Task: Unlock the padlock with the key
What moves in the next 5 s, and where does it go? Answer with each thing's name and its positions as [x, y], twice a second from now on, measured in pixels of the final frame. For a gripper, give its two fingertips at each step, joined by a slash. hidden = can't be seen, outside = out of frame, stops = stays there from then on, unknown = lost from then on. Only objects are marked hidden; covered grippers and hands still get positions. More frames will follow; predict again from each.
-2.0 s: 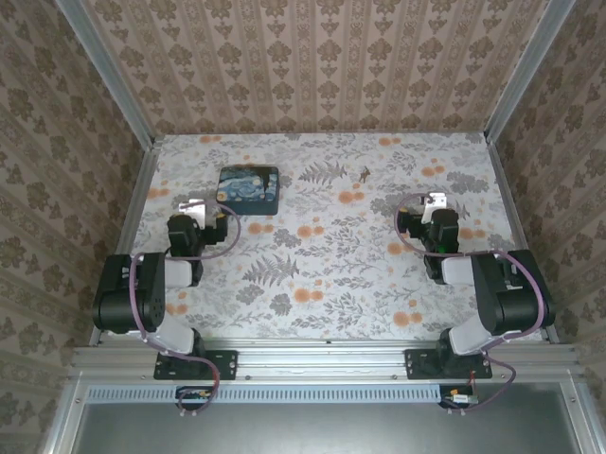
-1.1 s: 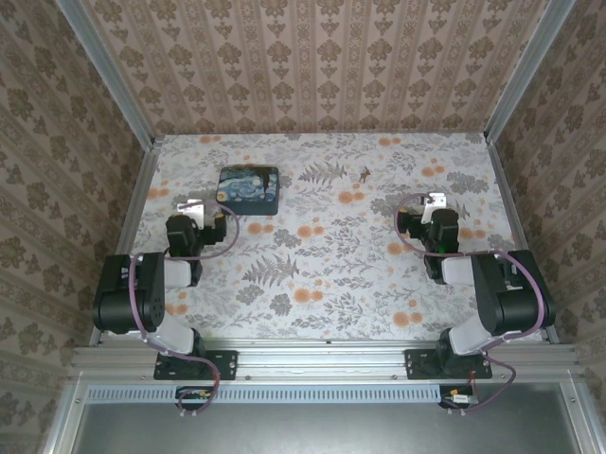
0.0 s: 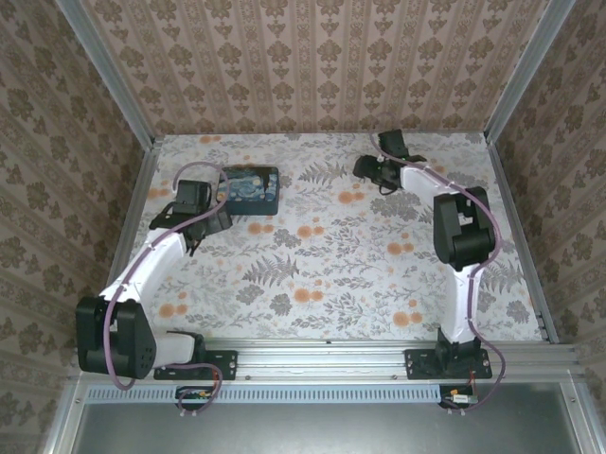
blue Starry Night tin box: [248, 190] [248, 190] [248, 190] [248, 190] [248, 190] [248, 190] [248, 190] [248, 190] [248, 190] [258, 193] [307, 208]
small metal keys on a ring: [365, 174] hidden hidden [365, 174] [365, 177] [375, 205] hidden hidden [384, 284] stops
robot's left gripper: [186, 227]/[220, 216] [190, 232]/[223, 222] [190, 228]/[223, 217] [190, 226]/[223, 216] [188, 225]/[221, 215] [199, 220]/[232, 214] [211, 216]/[243, 211] [213, 219]/[246, 214] [196, 219]/[221, 202] [208, 168]/[231, 158] [277, 178]/[297, 179]
robot's right gripper: [361, 170]/[379, 177] [359, 173]/[371, 179] [361, 171]/[370, 176] [364, 171]/[370, 174] [367, 173]/[368, 174] [376, 197]/[376, 197] [374, 265]/[375, 265] [379, 280]/[390, 282] [321, 227]/[340, 227] [297, 227]/[316, 227] [319, 210]/[339, 211]

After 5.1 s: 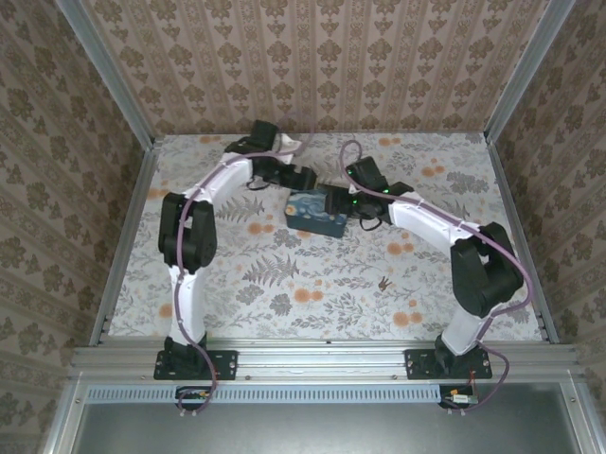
blue Starry Night tin box: [317, 211] [322, 213] [326, 215] [323, 219] [312, 223] [314, 223] [316, 221] [317, 219] [317, 220] [311, 219] [311, 219]
small black padlock: hidden hidden hidden hidden hidden [332, 247] [331, 246] [330, 245] [329, 246] [313, 247] [313, 247]
robot's left gripper: [293, 180]/[313, 184] [281, 206]/[307, 206] [303, 228]/[328, 224] [300, 204]/[320, 194] [272, 190]/[293, 180] [274, 244]/[298, 237] [283, 229]/[304, 220] [281, 212]/[301, 202] [278, 227]/[299, 217] [279, 215]/[299, 203] [235, 204]/[266, 196]
robot's right gripper: [330, 205]/[351, 208] [359, 190]/[385, 193] [341, 194]/[362, 197] [326, 230]/[344, 233] [312, 232]/[332, 233] [332, 206]/[353, 208] [332, 221]/[351, 223] [337, 214]/[357, 216] [329, 210]/[347, 210] [323, 218]/[341, 219] [363, 225]/[377, 228]

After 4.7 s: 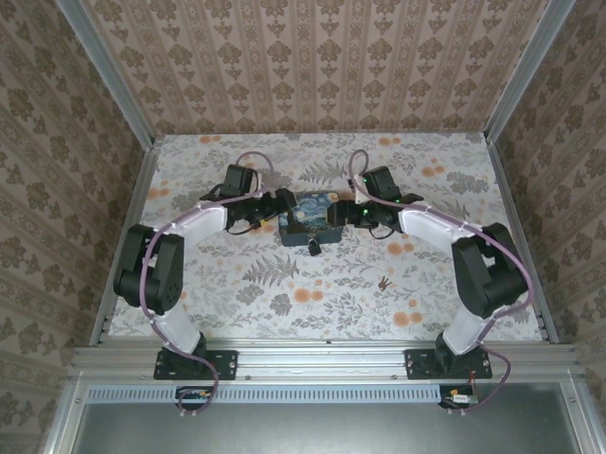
small metal keys on a ring: [384, 284] [384, 284] [384, 284] [384, 284] hidden hidden hidden hidden [323, 247] stops
robot's left gripper: [273, 216]/[294, 204] [208, 195]/[242, 189] [241, 214]/[276, 217] [252, 222]/[286, 227] [255, 222]/[289, 229] [268, 230]/[300, 238] [312, 252]/[333, 241] [326, 258]/[336, 230] [329, 244]/[334, 222] [326, 236]/[328, 225] [316, 238]/[321, 225]
robot's right gripper: [329, 217]/[349, 218] [385, 261]/[396, 265] [382, 281]/[389, 284] [380, 284]/[386, 287] [380, 280]/[380, 281] [378, 270]/[378, 270] [358, 251]/[359, 251] [336, 237]/[336, 237] [322, 238]/[322, 238] [322, 236]/[322, 236] [329, 236]/[332, 236]

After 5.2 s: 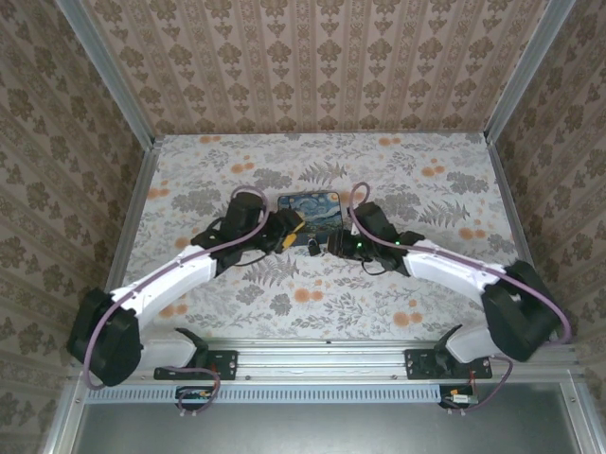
robot's left gripper: [295, 235]/[302, 222] [262, 246]/[271, 235] [261, 248]/[270, 236] [258, 247]/[266, 236] [264, 250]/[273, 241] [301, 255]/[309, 247] [321, 246]/[324, 231] [325, 244]/[327, 227] [323, 239]/[324, 229] [320, 237]/[320, 234] [314, 232]/[314, 232]
robot's right gripper: [330, 244]/[338, 246] [323, 251]/[334, 254] [322, 245]/[332, 249] [321, 241]/[330, 244] [328, 245]/[328, 245] [334, 244]/[334, 244] [327, 239]/[327, 239] [323, 232]/[323, 232] [321, 234]/[321, 234] [321, 234]/[321, 234] [319, 240]/[325, 241]

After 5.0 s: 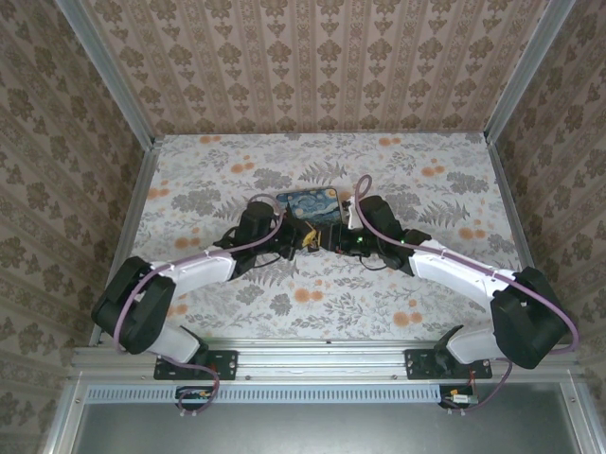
small metal keys on a ring: [318, 242] [314, 241] [309, 240] [308, 238] [311, 238] [315, 238] [317, 238] [319, 238] [323, 235] stops
robot's left gripper: [314, 231]/[314, 231] [310, 227]/[310, 227] [310, 227]/[310, 226] [311, 220]/[311, 220] [306, 221]/[309, 218] [311, 228]/[313, 224] [316, 228]/[317, 226] [316, 228]/[316, 228] [322, 220]/[322, 220] [326, 216]/[326, 216] [327, 219]/[327, 219]
robot's right gripper: [319, 240]/[325, 241] [312, 236]/[321, 240] [306, 239]/[312, 242] [304, 236]/[306, 238] [314, 238]/[315, 238] [321, 241]/[321, 240] [322, 239]/[322, 239] [323, 241]/[332, 239] [328, 238]/[337, 236] [324, 239]/[330, 238] [326, 239]/[331, 238]

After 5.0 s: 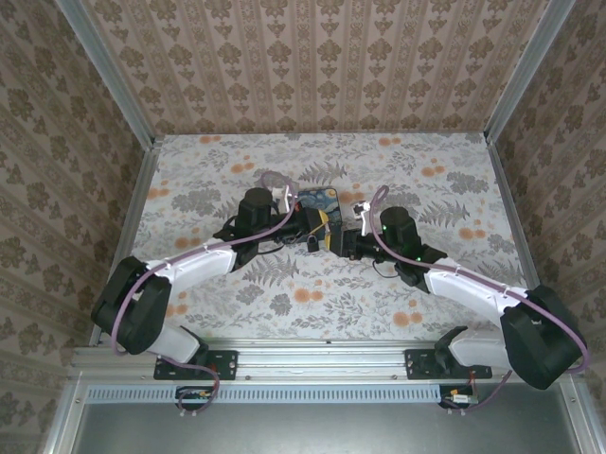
small metal keys on a ring: [327, 232] [327, 231] [329, 230] [330, 234] [328, 246] [327, 249] [327, 250] [327, 250] [328, 239] [326, 228] [325, 221]
robot's left gripper: [327, 219]/[327, 219] [328, 220]/[328, 220] [328, 217]/[328, 217] [313, 219]/[319, 217] [325, 237]/[332, 241] [327, 234]/[328, 235] [327, 237]/[330, 239] [329, 239]/[329, 239] [324, 234]/[324, 234] [321, 217]/[321, 217] [320, 213]/[320, 213]
robot's right gripper: [326, 239]/[332, 238] [324, 239]/[328, 238] [328, 236]/[329, 236] [331, 241]/[332, 241] [331, 249]/[331, 249] [329, 252]/[330, 251] [330, 251]/[330, 251] [329, 251]/[330, 251] [335, 239]/[343, 237] [331, 222]/[335, 222] [327, 216]/[330, 216]

